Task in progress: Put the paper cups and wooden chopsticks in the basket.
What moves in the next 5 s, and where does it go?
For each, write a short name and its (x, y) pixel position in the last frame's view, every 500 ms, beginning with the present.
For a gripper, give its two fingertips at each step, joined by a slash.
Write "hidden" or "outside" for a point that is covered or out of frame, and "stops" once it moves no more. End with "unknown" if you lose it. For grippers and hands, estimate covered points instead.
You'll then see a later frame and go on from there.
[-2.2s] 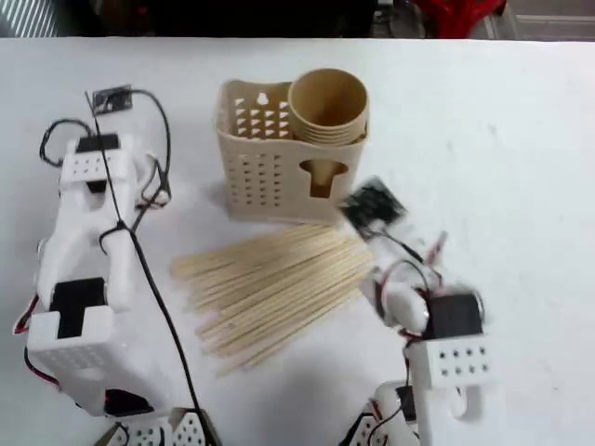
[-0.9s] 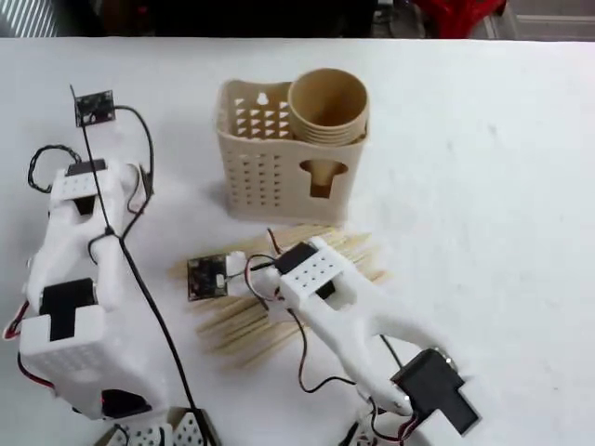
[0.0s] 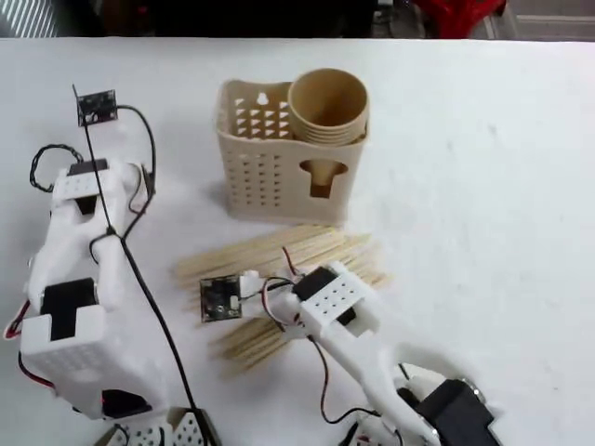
wooden chopstick: (288, 305) (299, 294) (293, 190) hidden hidden (264, 116) (260, 118) (252, 122) (245, 126) stops
wooden chopstick: (273, 266) (273, 266) (273, 266) (273, 266) (273, 266) (273, 266) (273, 266) (273, 266) (273, 266) (273, 269) (268, 286)
wooden chopstick: (292, 331) (311, 340) stops
right gripper: (284, 311)/(284, 303) (290, 299)/(290, 292) (271, 184)/(277, 177) (191, 20)/(200, 13) (221, 59)/(236, 49) (251, 97)/(272, 86) (265, 151)/(283, 137) (267, 216)/(278, 197) (269, 281)/(273, 257) (270, 286)/(271, 273) (268, 282)/(270, 274)

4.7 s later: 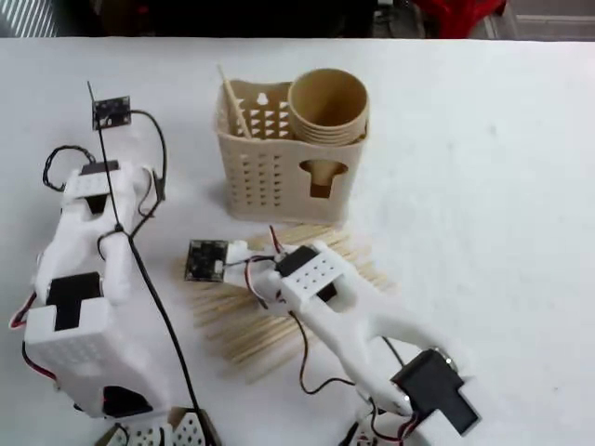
wooden chopstick: (275, 277) (277, 277) (255, 157) (238, 62) (243, 83) hidden (276, 136) stops
wooden chopstick: (273, 271) (265, 295) (265, 297) (266, 297) (266, 297) (266, 297) (266, 297) (266, 297) (266, 297) (267, 295) (275, 280)
right gripper: (270, 282)/(271, 275) (268, 282)/(270, 274) (236, 139)/(241, 132) (210, 20)/(218, 14) (208, 41)/(229, 29) (241, 121)/(261, 105) (252, 263)/(263, 242) (255, 296)/(264, 275) (258, 299)/(266, 279) (258, 303)/(263, 286) (264, 281)/(267, 273)

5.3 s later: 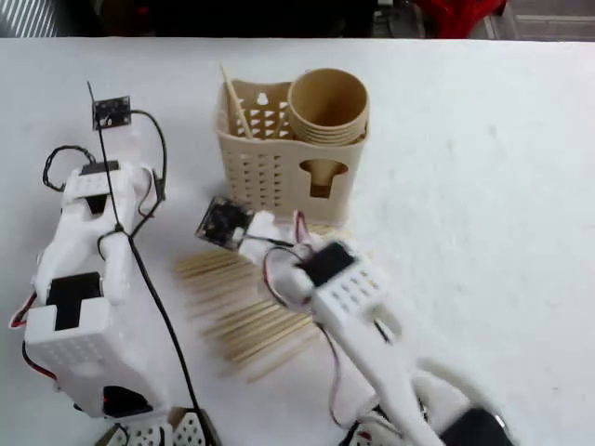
wooden chopstick: (284, 265) (249, 160) (224, 74) (229, 71) hidden (250, 125) stops
wooden chopstick: (314, 340) (314, 340) (314, 340) (314, 340) (314, 340) (314, 340) (314, 340) (314, 340) (311, 332) (306, 318) (285, 299)
wooden chopstick: (292, 333) (292, 333) (292, 333) (292, 333) (292, 333) (292, 333) (292, 333) (292, 333) (292, 330) (295, 315) (281, 295)
pile of wooden chopsticks: (277, 293) (277, 293) (277, 293) (277, 293) (277, 293) (277, 293) (277, 293) (277, 293) (277, 291) (277, 285) (272, 276)
right gripper: (271, 263)/(275, 256) (226, 141)/(232, 135) (203, 50)/(210, 46) (218, 57)/(228, 50) (237, 89)/(253, 73) (297, 271)/(303, 249) (309, 342)/(308, 320) (305, 366)/(302, 344) (296, 357)/(296, 336) (286, 342)/(291, 323) (278, 321)/(287, 303)

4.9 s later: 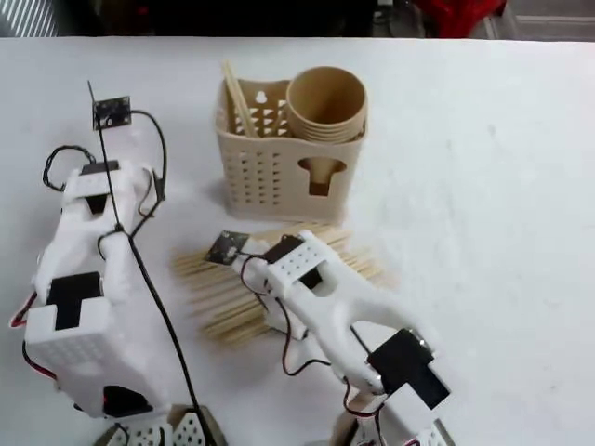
wooden chopstick: (301, 311) (218, 251) (138, 288) (140, 290) (141, 291) (129, 283) (110, 271) hidden (200, 51) (247, 55) (277, 62)
wooden chopstick: (292, 308) (237, 246) (187, 249) stops
pile of wooden chopsticks: (276, 282) (255, 253) (247, 250) stops
left gripper: (133, 206)/(144, 204) (133, 206)/(144, 204) (133, 206)/(144, 204) (92, 224)/(118, 219) (78, 249)/(111, 243) (99, 269)/(120, 265) (82, 228)/(90, 227) (96, 117)/(104, 117) (188, 37)/(197, 39) (205, 40)/(218, 42) (186, 48)/(206, 50)
right gripper: (284, 334)/(293, 316) (253, 267)/(264, 249) (262, 251)/(275, 233) (311, 281)/(327, 266) (341, 303)/(359, 290) (347, 310)/(363, 297) (352, 310)/(368, 298) stops

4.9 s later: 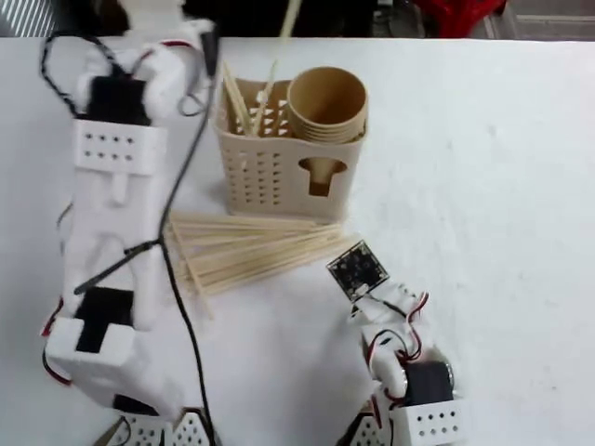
wooden chopstick: (276, 61) (283, 64) (290, 66) (291, 68) (290, 70) hidden hidden (220, 71) (215, 67) (224, 77) (233, 86)
left gripper: (177, 46)/(197, 48) (221, 53)/(244, 56) (266, 60)/(290, 64) (280, 63)/(299, 67) (287, 66)/(299, 69) (278, 61)/(286, 63) (242, 47)/(250, 49) (216, 39)/(225, 41) (211, 41)/(220, 43) (218, 51)/(228, 53) (225, 61)/(236, 63)

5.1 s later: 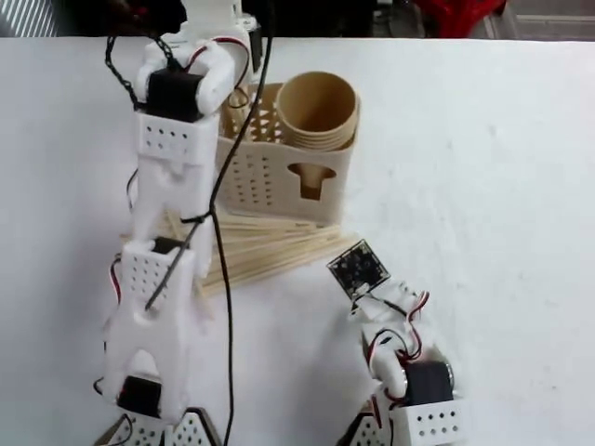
wooden chopstick: (235, 88) (241, 101) (247, 114) (249, 119) stops
wooden chopstick: (184, 249) (184, 249) (184, 249) (184, 249) (184, 249) (177, 252) (165, 256) (152, 260) (146, 195) (139, 244) (137, 263)
left gripper: (226, 63)/(238, 65) (179, 72)/(194, 73) (132, 80)/(150, 81) (89, 149)/(116, 147) (117, 212)/(145, 209) (149, 225)/(170, 224) (153, 225)/(168, 225) (157, 226)/(166, 226) (139, 181)/(152, 180) (134, 222)/(155, 225) (133, 246)/(155, 251)

